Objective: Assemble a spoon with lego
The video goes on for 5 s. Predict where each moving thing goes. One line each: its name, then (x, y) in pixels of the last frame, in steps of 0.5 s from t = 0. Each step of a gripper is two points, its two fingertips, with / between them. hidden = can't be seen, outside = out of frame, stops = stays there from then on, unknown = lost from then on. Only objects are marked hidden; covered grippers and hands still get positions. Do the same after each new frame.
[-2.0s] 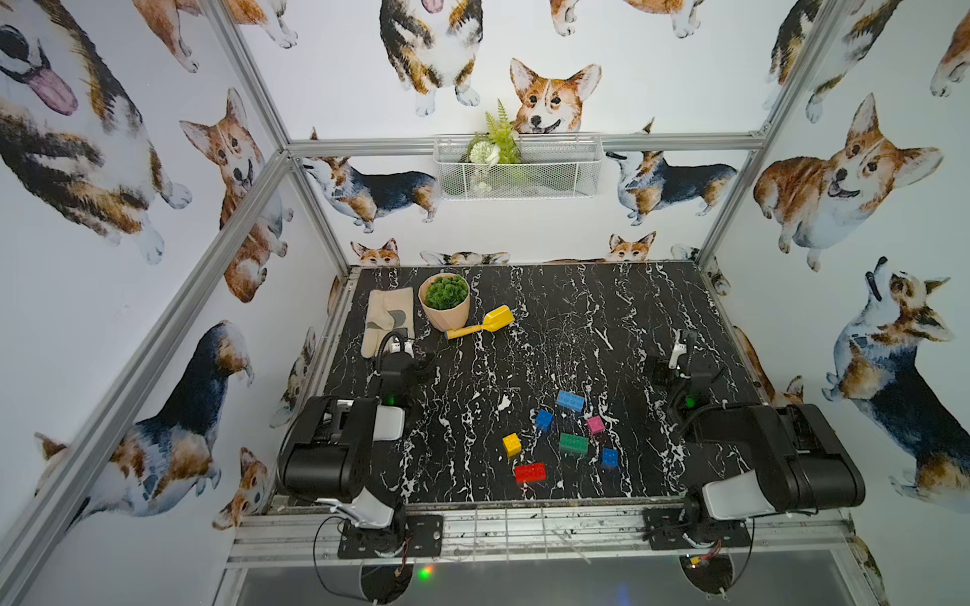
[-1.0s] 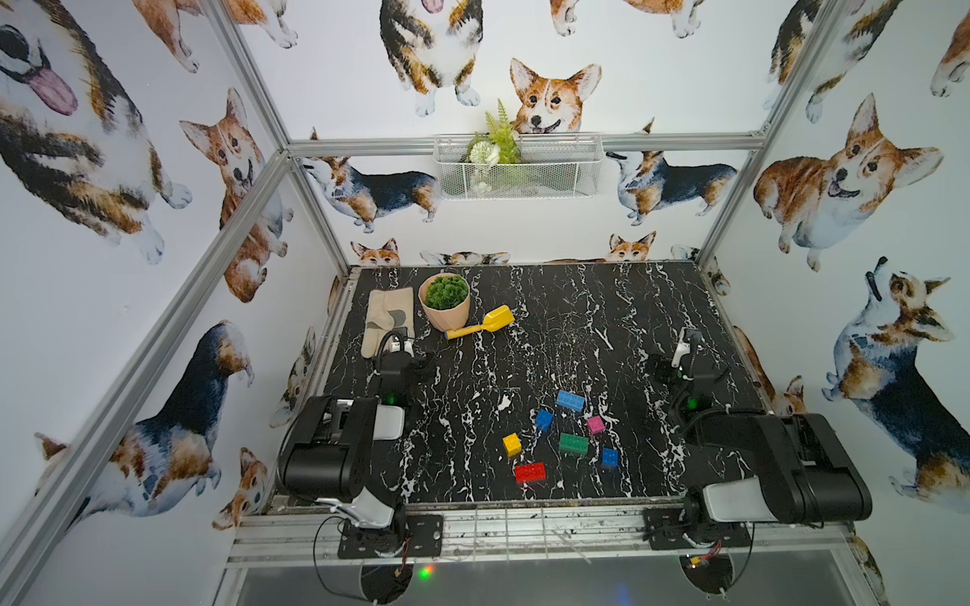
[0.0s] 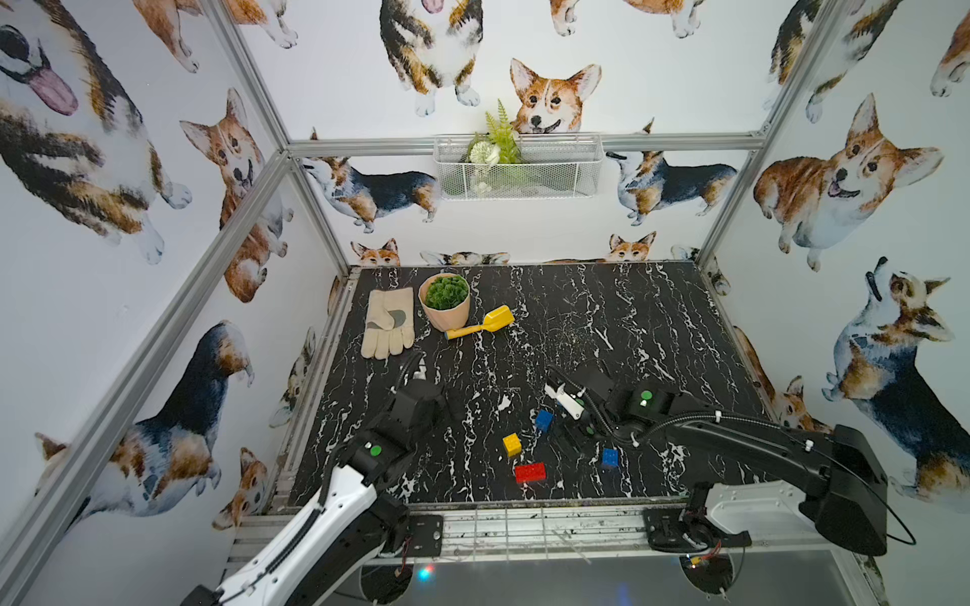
left gripper: (429, 409)/(453, 417) (422, 430)/(446, 438) (422, 440)/(444, 449) (424, 442)/(446, 451) (424, 443)/(447, 452) stops
right gripper: (558, 445)/(573, 429) (547, 438)/(562, 422) (541, 429)/(555, 417) (540, 424)/(552, 414) (537, 427)/(548, 417) (532, 433)/(542, 422) (528, 440)/(536, 428) (518, 449)/(524, 436) (513, 453)/(519, 439) stops

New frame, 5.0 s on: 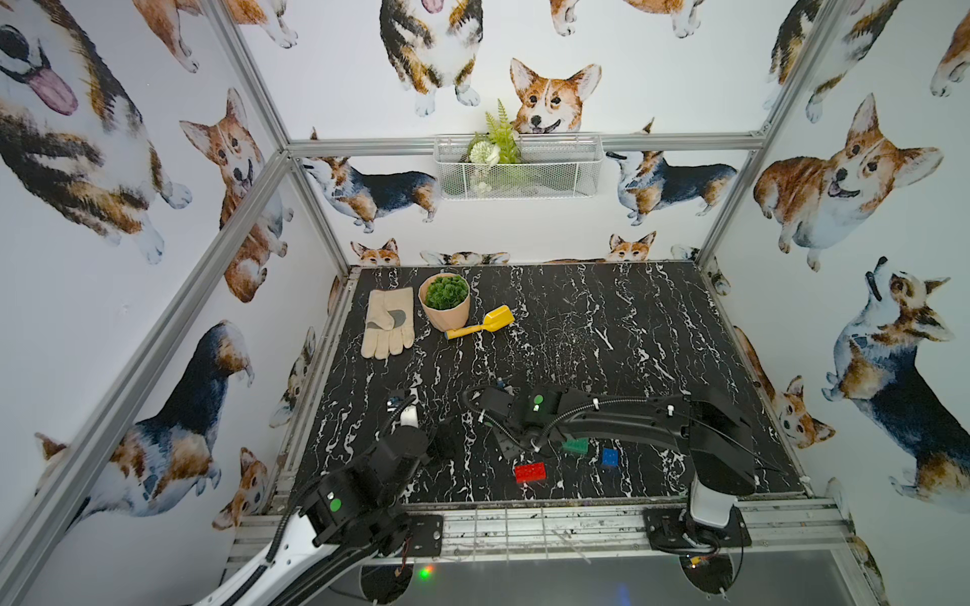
right gripper: (509, 453)/(515, 438) (511, 445)/(517, 432) (533, 421)/(538, 408) (532, 416)/(537, 401) (532, 416)/(538, 395) (531, 470)/(534, 447) (518, 486)/(521, 463) (519, 487)/(520, 467) (521, 485)/(521, 467) (521, 483)/(521, 467) (525, 465)/(525, 449)

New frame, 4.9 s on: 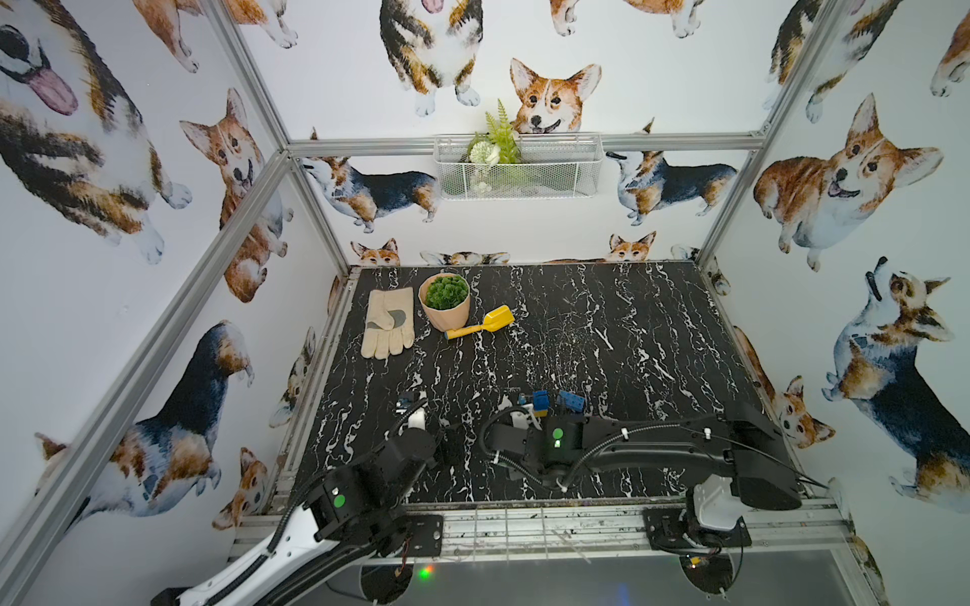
right gripper: (521, 476)/(521, 459) (538, 424)/(540, 408) (540, 412)/(542, 396) stops

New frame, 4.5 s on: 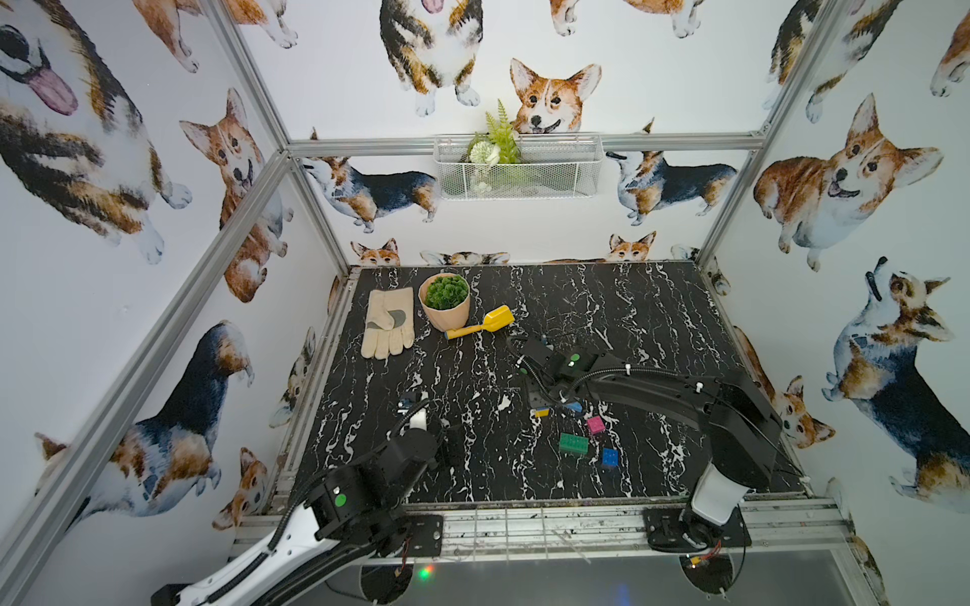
right gripper: (538, 406)/(540, 389) (537, 407)/(539, 390) (537, 407)/(538, 391) (535, 409)/(537, 390) (537, 412)/(540, 388) (562, 414)/(565, 389) (587, 415)/(590, 391) (573, 411)/(579, 388) (570, 408)/(577, 389) (575, 405)/(581, 389) (580, 398)/(586, 382)

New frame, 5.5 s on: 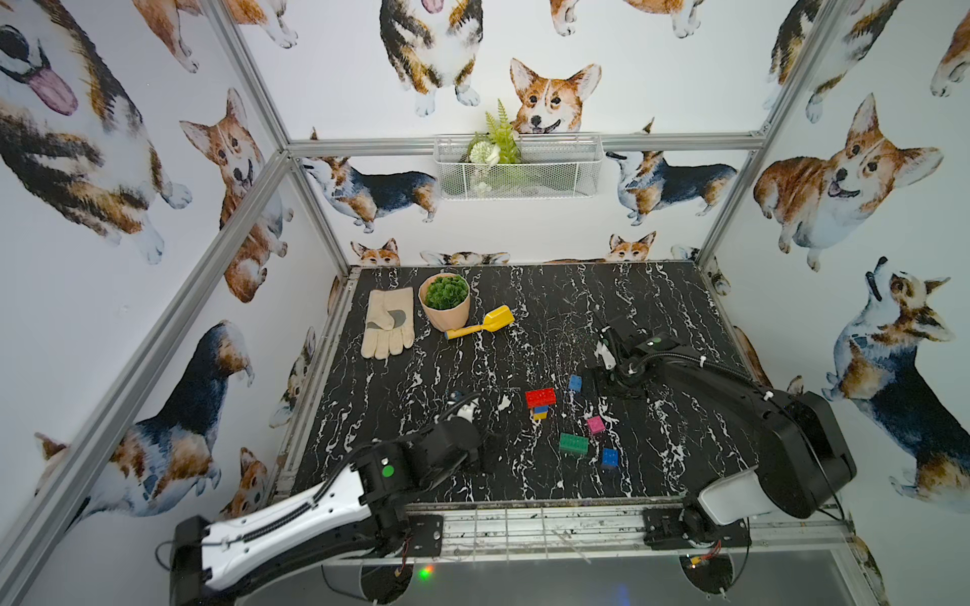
left gripper: (476, 451)/(491, 468) (577, 448)/(580, 471) (585, 445)/(582, 467) (582, 439)/(579, 461) (577, 437)/(574, 456) (576, 436)/(573, 454) (577, 446)/(574, 463) (576, 436)/(576, 453) (547, 408)/(550, 425) (538, 393)/(541, 410) (540, 390)/(543, 407)
right gripper: (588, 397)/(594, 374) (623, 392)/(626, 368) (630, 401)/(634, 377) (630, 401)/(634, 377) (630, 401)/(634, 377) (630, 401)/(634, 377) (629, 401)/(632, 377) (634, 400)/(637, 376) (626, 398)/(629, 374) (614, 399)/(617, 375) (601, 403)/(604, 378)

